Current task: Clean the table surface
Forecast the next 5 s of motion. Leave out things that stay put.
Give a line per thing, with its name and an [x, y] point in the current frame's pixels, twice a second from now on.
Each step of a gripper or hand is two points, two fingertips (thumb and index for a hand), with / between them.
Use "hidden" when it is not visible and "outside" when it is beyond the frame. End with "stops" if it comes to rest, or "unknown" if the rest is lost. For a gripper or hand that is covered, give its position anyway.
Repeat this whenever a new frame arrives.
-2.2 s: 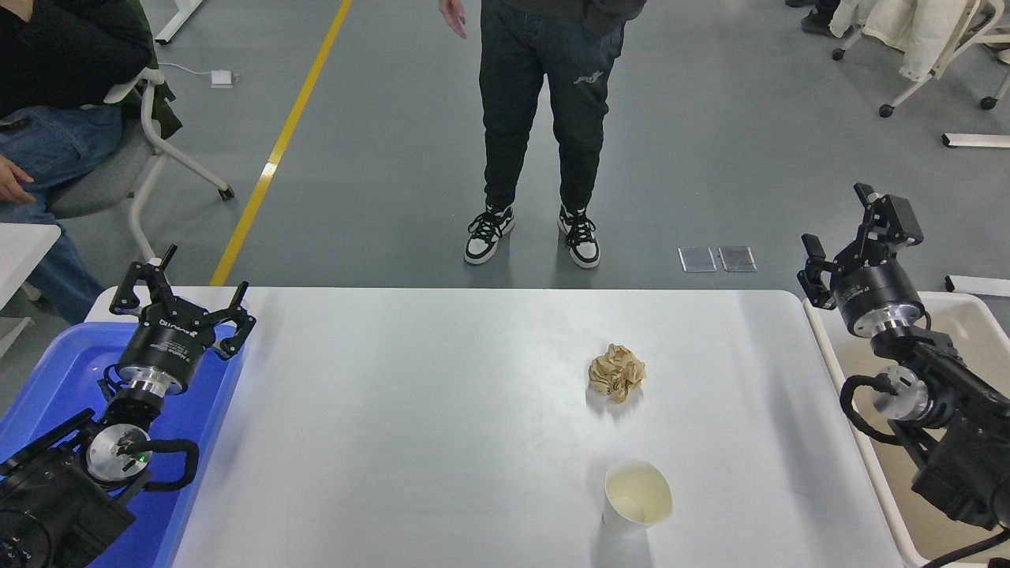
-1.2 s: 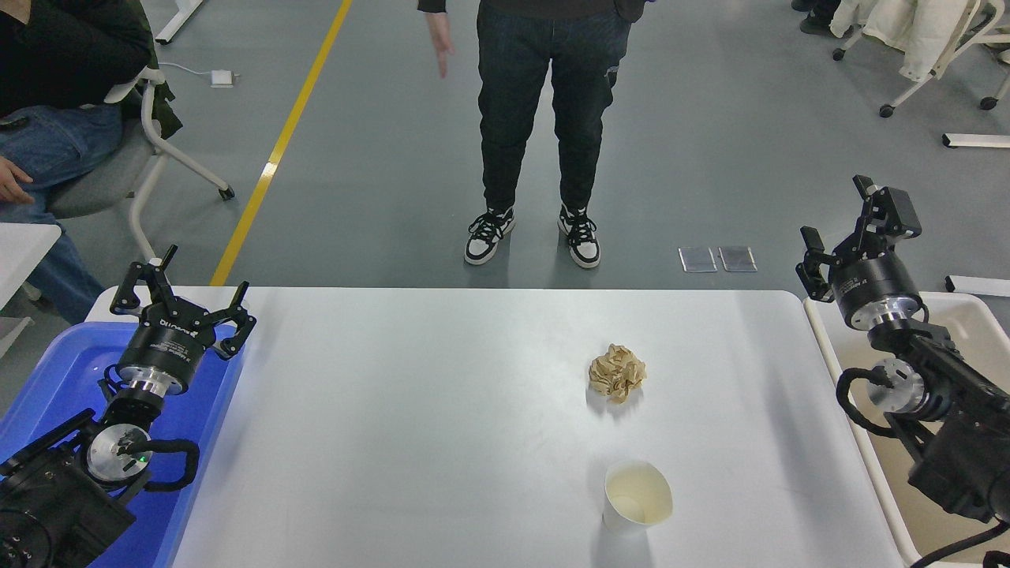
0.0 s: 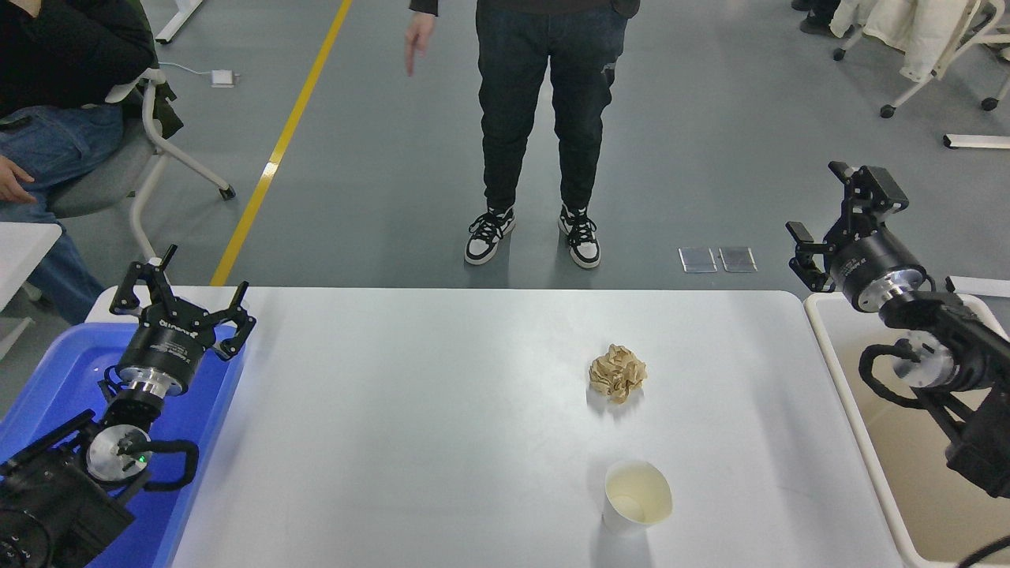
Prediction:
white paper cup: [636, 499] [636, 499] [636, 499] [636, 499] [636, 499] [637, 498] [631, 493] [630, 450] [656, 374] [703, 315] [779, 295]
standing person's left hand: [425, 50]/[410, 76] [459, 61]/[454, 77] [453, 65]/[452, 79] [474, 68]/[470, 82] [484, 71]/[479, 84] [489, 74]/[483, 87] [485, 72]/[481, 85] stops
robot's right gripper: [838, 160]/[796, 215] [763, 161]/[758, 222] [681, 268]/[719, 292] [640, 402]/[685, 378] [616, 483]/[655, 445] [629, 485]/[642, 471] [632, 470]/[632, 470] [632, 454]/[632, 454] [670, 341]/[670, 341] [702, 291]/[702, 291] [786, 269]/[786, 269]

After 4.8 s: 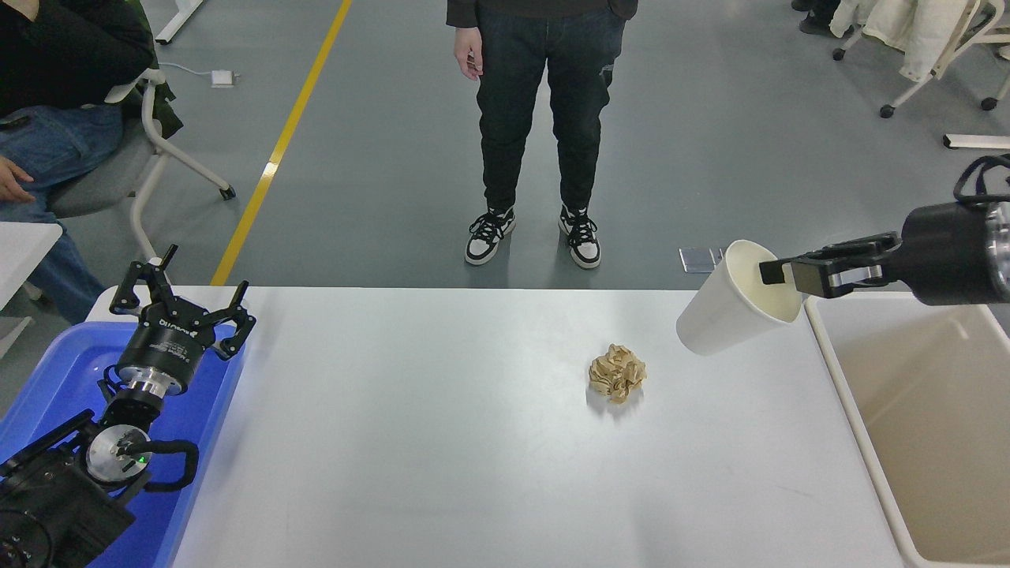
white paper cup: [739, 298] [848, 289] [949, 326] [992, 369] [996, 408] [982, 424] [978, 423] hidden hidden hidden hidden
standing person's left hand: [480, 69]/[478, 82] [481, 69]/[478, 82] [481, 69]/[478, 82] [480, 69]/[477, 82] [480, 69]/[478, 82] [483, 70]/[479, 83] [491, 74]/[486, 87] [510, 82]/[502, 96] [524, 76]/[518, 88] [530, 68]/[522, 81] [505, 63]/[500, 75]
robot's right gripper: [736, 280]/[736, 280] [877, 270]/[877, 270] [984, 309]/[984, 309] outside outside outside [989, 403]/outside [999, 392]/outside outside outside [1001, 235]/[934, 279]

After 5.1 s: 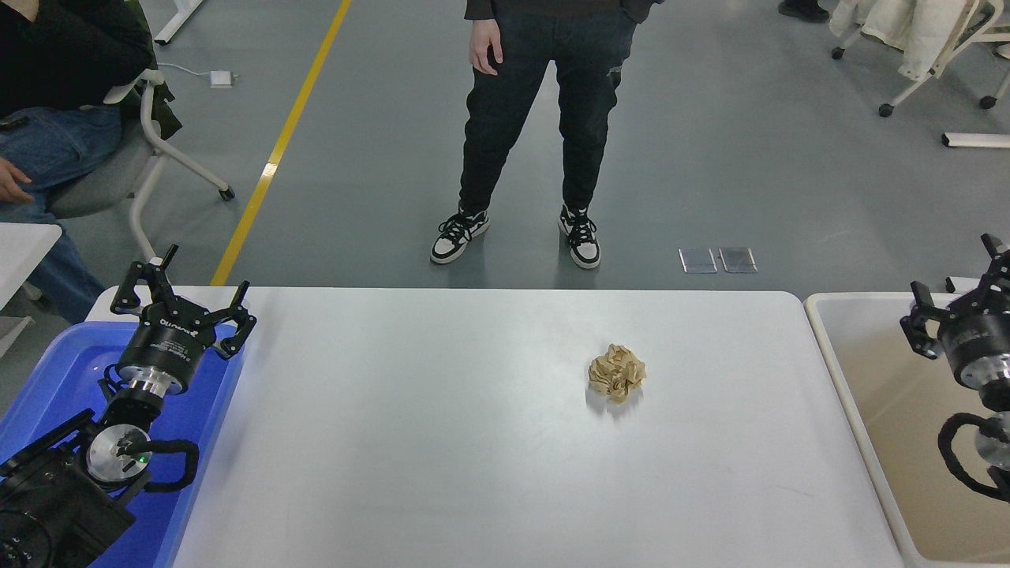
robot's right gripper: [988, 231]/[920, 273] [924, 235]/[858, 274] [883, 233]/[826, 276] [805, 233]/[778, 288] [700, 273]/[728, 310] [644, 310]/[688, 319] [598, 332]/[645, 328] [578, 356]/[627, 342] [589, 340]/[640, 327] [593, 354]/[643, 339] [593, 361]/[643, 347]

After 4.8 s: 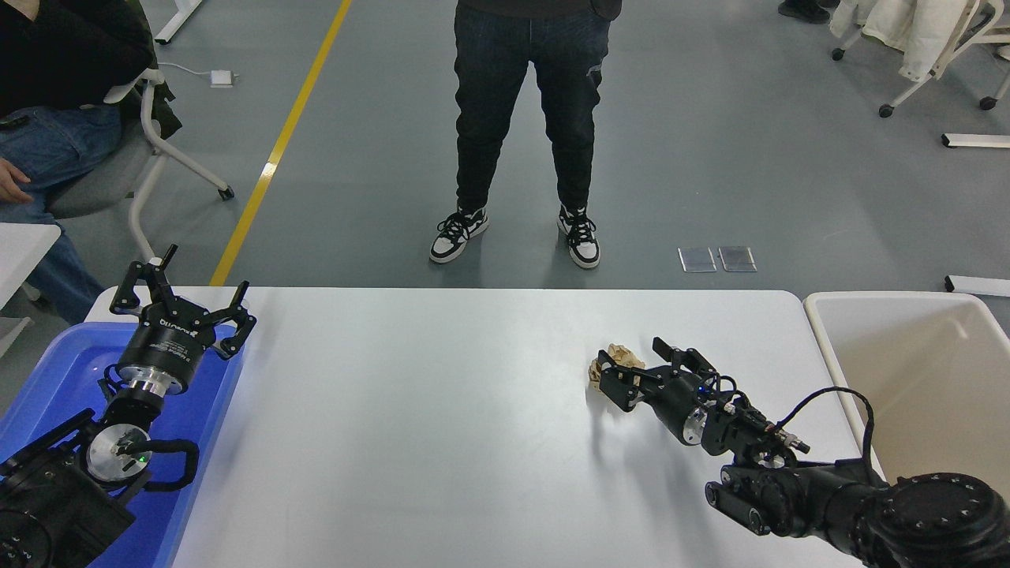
crumpled brown paper ball: [617, 372] [617, 372] [611, 370] [604, 366] [587, 351] [574, 316] [632, 263] [681, 218] [742, 211] [860, 246] [983, 336]
standing person's left hand: outside outside outside outside outside outside [460, 62]/[452, 70] [427, 7]/[422, 18] [503, 55]/[505, 63] [424, 36]/[419, 45] [472, 67]/[471, 77]
standing person's right hand: outside outside outside outside outside outside [619, 48]/[626, 59] [617, 15]/[621, 24] [597, 50]/[592, 60] [610, 11]/[615, 16] [600, 49]/[606, 57]
robot's right gripper: [594, 357]/[643, 343] [589, 371]/[638, 358] [593, 369]/[618, 363] [611, 366]/[611, 366] [577, 357]/[577, 357] [575, 322]/[575, 322] [644, 256]/[644, 256] [693, 211]/[693, 211] [743, 206]/[743, 206] [918, 241]/[918, 241] outside

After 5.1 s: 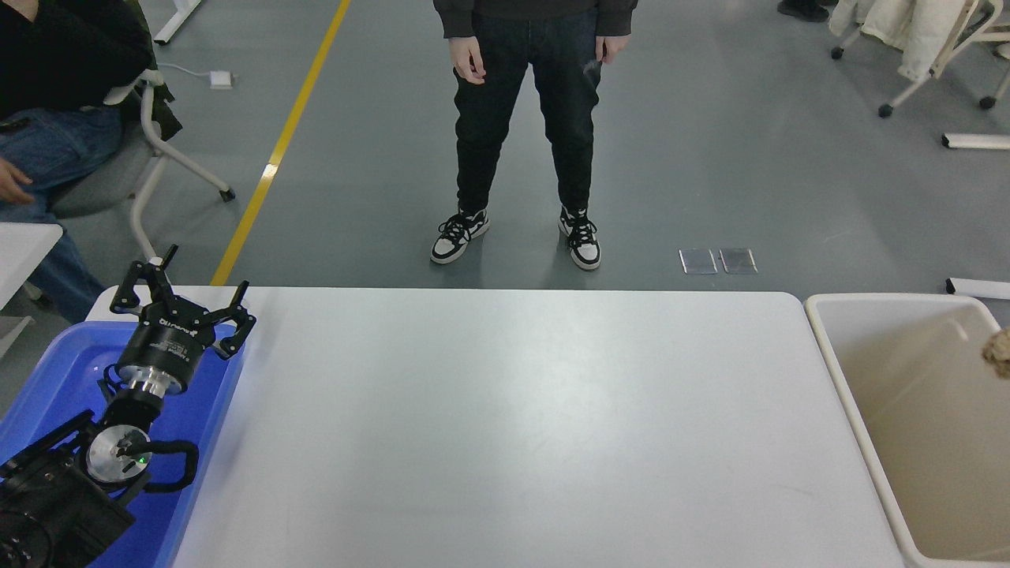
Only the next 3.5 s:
crumpled brown paper ball: [1007, 353] [988, 389] [982, 402] hidden hidden hidden hidden hidden
standing person's left hand: [481, 73]/[481, 84] [477, 71]/[472, 82] [507, 79]/[500, 90] [487, 74]/[480, 84] [501, 68]/[495, 78] [494, 65]/[489, 76] [472, 69]/[468, 79] [470, 73]/[466, 84]
standing person's right hand: [598, 57]/[604, 65] [625, 41]/[628, 49] [642, 36]/[645, 44] [632, 35]/[635, 43] [649, 43]/[651, 52] [639, 52]/[642, 62] [611, 54]/[615, 63] [604, 52]/[609, 60]
robot's right gripper: outside outside [989, 395]/outside [995, 385]/outside outside outside [962, 246]/[911, 295] [872, 237]/[814, 276]

